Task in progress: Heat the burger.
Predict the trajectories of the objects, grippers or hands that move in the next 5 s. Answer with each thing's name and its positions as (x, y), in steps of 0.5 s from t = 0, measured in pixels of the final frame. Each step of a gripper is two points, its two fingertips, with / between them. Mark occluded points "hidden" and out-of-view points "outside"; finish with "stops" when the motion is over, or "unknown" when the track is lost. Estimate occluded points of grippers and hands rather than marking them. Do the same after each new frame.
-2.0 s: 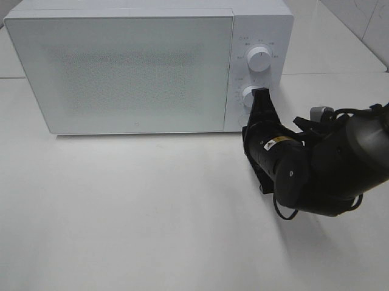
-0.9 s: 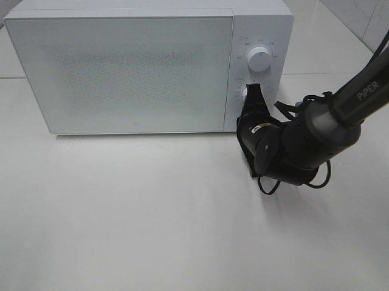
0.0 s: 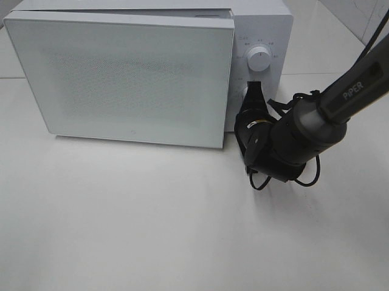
white microwave door: (125, 79) (92, 118) (78, 126) (74, 127) stops
right gripper: (246, 118)/(246, 121) (246, 118)/(246, 121) (247, 116)/(247, 119) (249, 115)/(249, 119) (241, 129)/(242, 133) (235, 158)/(237, 162) (257, 176)/(261, 179) (275, 182)/(284, 183) (272, 171)/(291, 161) (259, 154)/(279, 146) (244, 136)/(263, 133)

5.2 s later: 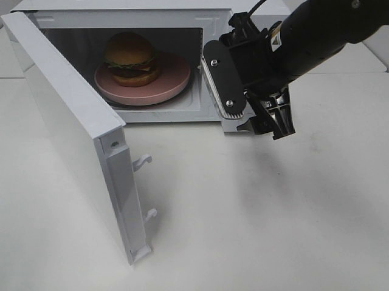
pink plate: (143, 78) (143, 78) (143, 78) (143, 78) (143, 78) (143, 78) (143, 79) (149, 79) (147, 87) (143, 96) (146, 94)
burger: (131, 59) (131, 59) (131, 59) (131, 59) (131, 59) (131, 59) (131, 59) (137, 60) (132, 68) (124, 78) (128, 76)
right gripper: (238, 129)/(257, 128) (208, 116)/(216, 124) (181, 118)/(190, 112) (170, 117)/(177, 105) (159, 115)/(165, 99) (155, 117)/(160, 100) (157, 108)/(159, 100) (163, 105)/(164, 100) (166, 111)/(167, 105) (168, 118)/(168, 112) (175, 114)/(175, 108)

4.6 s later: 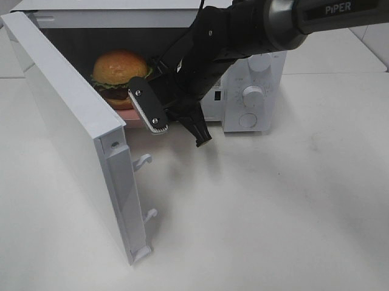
pink plate: (142, 97) (147, 93) (152, 99) (170, 112) (194, 121) (223, 128) (270, 144) (331, 150) (376, 139) (388, 129) hidden
burger: (123, 79) (129, 75) (133, 82) (151, 89) (178, 94) (205, 95) (245, 104) (306, 108) (366, 98) hidden hidden
right gripper: (168, 119)/(169, 113) (177, 113)/(177, 107) (185, 120)/(185, 114) (206, 136)/(204, 129) (231, 152)/(227, 144) (260, 177)/(254, 165) (306, 203)/(298, 189) (362, 212)/(355, 196) outside outside outside

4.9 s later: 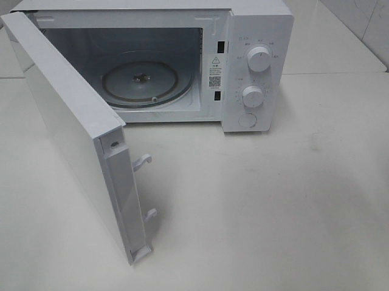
right gripper: outside outside outside outside outside (387, 229)/(388, 220) (366, 240)/(377, 230) (352, 241)/(373, 227) (349, 235)/(374, 216) (363, 235)/(383, 221) outside

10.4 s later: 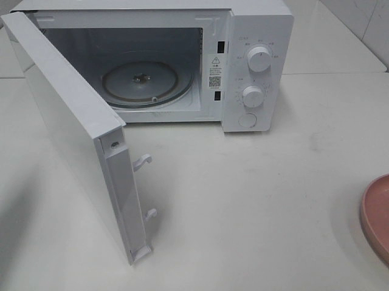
white microwave door: (74, 127) (74, 127) (81, 124) (113, 96) (125, 80) (126, 77) stops
left gripper: outside outside (41, 103)/(44, 105) (89, 86)/(93, 89) (127, 70)/(131, 72) (164, 65)/(168, 67) (179, 63)/(183, 65) (181, 58)/(185, 60) (170, 90)/(175, 92) (158, 132)/(162, 133) (145, 174)/(149, 175)

